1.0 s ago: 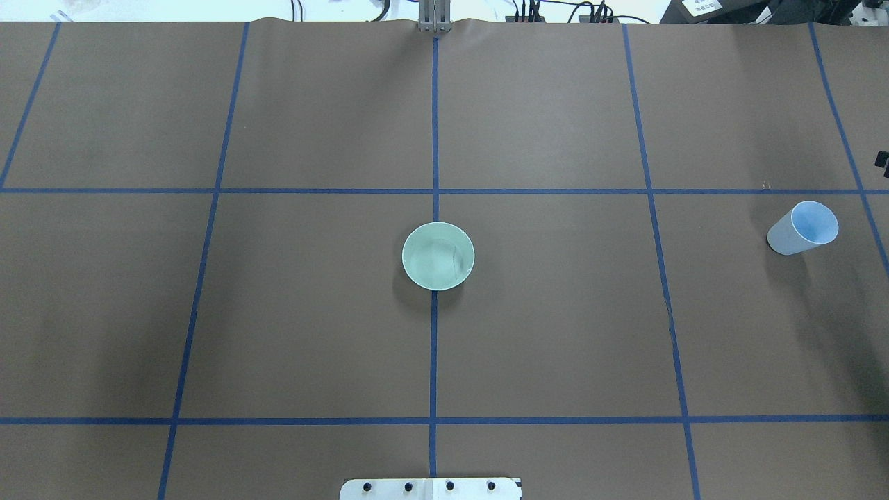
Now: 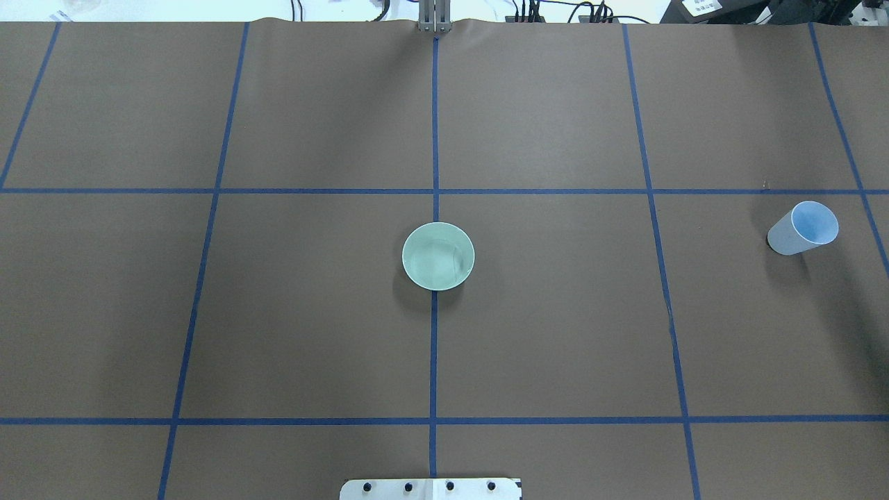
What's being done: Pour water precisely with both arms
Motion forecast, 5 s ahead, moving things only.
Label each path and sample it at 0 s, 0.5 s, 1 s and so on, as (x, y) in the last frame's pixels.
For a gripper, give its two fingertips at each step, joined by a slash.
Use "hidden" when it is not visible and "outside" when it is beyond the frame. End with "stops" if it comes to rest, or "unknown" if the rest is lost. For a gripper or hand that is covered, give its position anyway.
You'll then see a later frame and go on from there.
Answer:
pale green bowl: (438, 257) (438, 257) (438, 257) (438, 257) (438, 257) (438, 257) (425, 246) (398, 224) (370, 203) (219, 193) (105, 210)
robot's left gripper: outside (51, 112)/(112, 110) (213, 179)/(271, 181) (312, 233)/(367, 233) (375, 253)/(428, 248) (387, 266)/(425, 263) (407, 263)/(415, 263) (406, 238)/(407, 238) (334, 205)/(336, 205) (190, 188)/(191, 188) (79, 208)/(81, 208)

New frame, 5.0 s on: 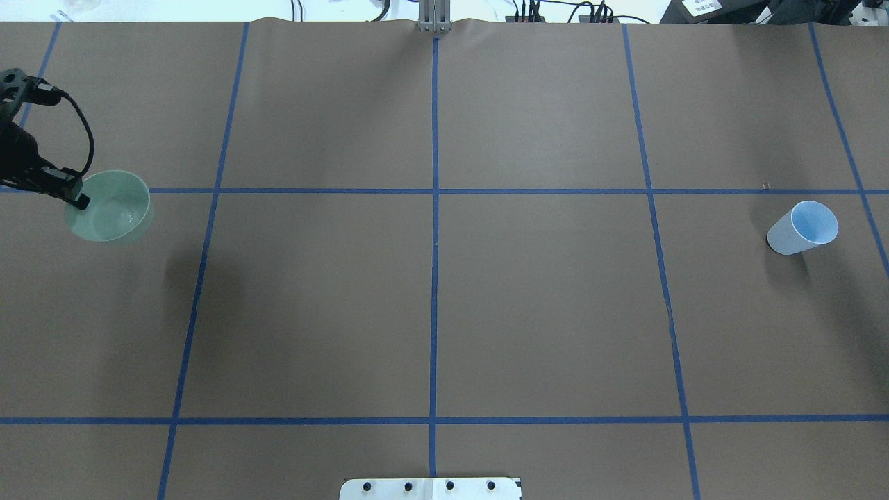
pale green bowl: (108, 207) (67, 247) (60, 258) stops
robot's left gripper: (85, 204)/(86, 204) (40, 245)/(42, 245) (25, 250)/(38, 254) outside/(0, 206) outside outside outside outside stops

